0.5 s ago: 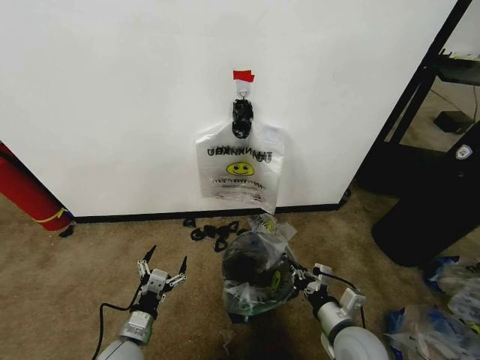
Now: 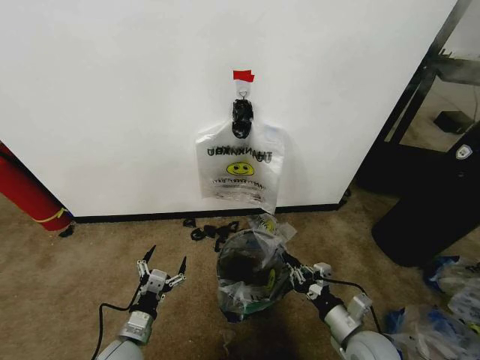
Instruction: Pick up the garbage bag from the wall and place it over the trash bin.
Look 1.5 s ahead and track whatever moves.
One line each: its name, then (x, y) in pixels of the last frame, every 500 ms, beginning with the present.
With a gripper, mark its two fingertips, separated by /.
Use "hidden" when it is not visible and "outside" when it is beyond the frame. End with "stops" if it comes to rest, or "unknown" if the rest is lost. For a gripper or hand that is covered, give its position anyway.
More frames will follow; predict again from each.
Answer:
robot's left gripper: (155, 247)/(184, 256) (162, 226)/(193, 233) (149, 181)/(183, 184) (146, 184)/(178, 185)
robot's right gripper: (284, 257)/(284, 257) (314, 222)/(314, 222) (411, 233)/(411, 233) (454, 241)/(454, 241)

